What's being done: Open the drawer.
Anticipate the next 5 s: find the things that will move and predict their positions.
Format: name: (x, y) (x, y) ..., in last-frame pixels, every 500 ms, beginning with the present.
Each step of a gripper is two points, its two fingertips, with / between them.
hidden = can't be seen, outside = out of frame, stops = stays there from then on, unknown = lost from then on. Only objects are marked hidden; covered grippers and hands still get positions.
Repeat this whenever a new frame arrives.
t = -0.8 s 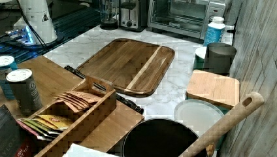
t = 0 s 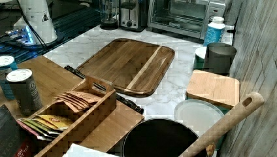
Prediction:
wooden drawer with black handle: (63, 108) (63, 108) (63, 108) (63, 108) (63, 108) (63, 108) (63, 108) (63, 108) (63, 108) (63, 108) (69, 105)
black robot gripper: outside outside (114, 55)/(140, 47) (100, 70)/(128, 63) (100, 75)/(127, 69) (99, 79)/(125, 74) (99, 82)/(127, 77) (100, 85)/(129, 80) (96, 86)/(125, 83) (91, 87)/(120, 86) (94, 85)/(125, 84)

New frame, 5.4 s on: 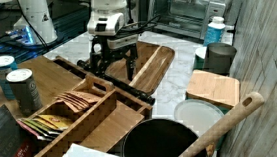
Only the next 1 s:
wooden drawer with black handle: (75, 101) (104, 84) (116, 78)
black robot gripper: (99, 82)/(130, 81) (124, 68)/(150, 67) (134, 62)/(157, 63)

